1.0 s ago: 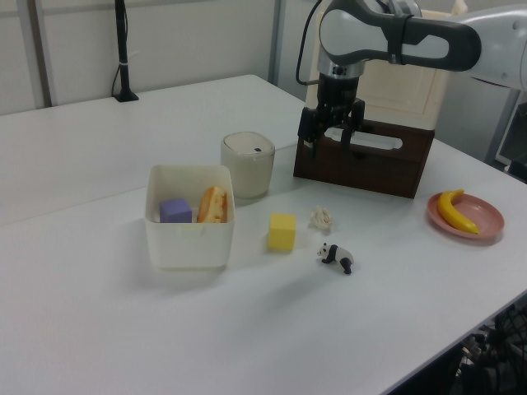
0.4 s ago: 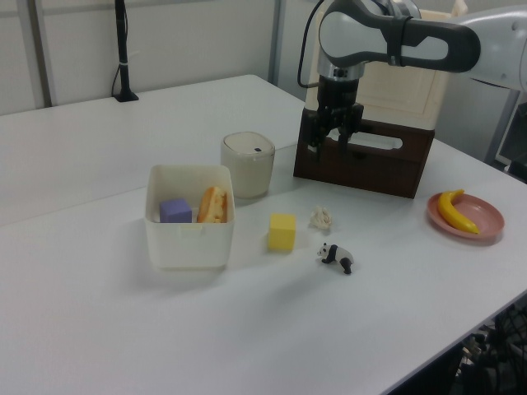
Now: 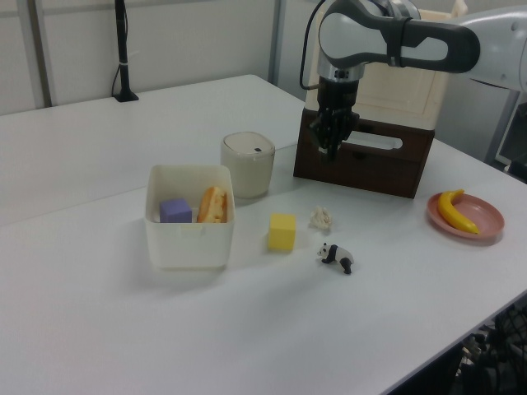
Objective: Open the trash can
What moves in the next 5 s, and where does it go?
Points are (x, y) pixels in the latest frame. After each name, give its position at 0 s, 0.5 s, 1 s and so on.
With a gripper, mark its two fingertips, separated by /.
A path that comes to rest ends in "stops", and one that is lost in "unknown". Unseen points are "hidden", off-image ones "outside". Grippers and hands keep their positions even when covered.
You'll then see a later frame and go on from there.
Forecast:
small cream trash can: (248, 165) (248, 165) (248, 165) (248, 165) (244, 164) (242, 164) (242, 164) (242, 164) (242, 163) (242, 153) (242, 153)
gripper: (331, 160)/(324, 162) (310, 155)/(307, 156) (282, 133)/(279, 134) (275, 137)/(272, 138) (270, 144)/(267, 145) (266, 143)/(263, 144) (259, 140)/(256, 141) (256, 146)/(253, 147) (255, 132)/(252, 132) (294, 134)/(278, 137) (337, 144)/(305, 152)

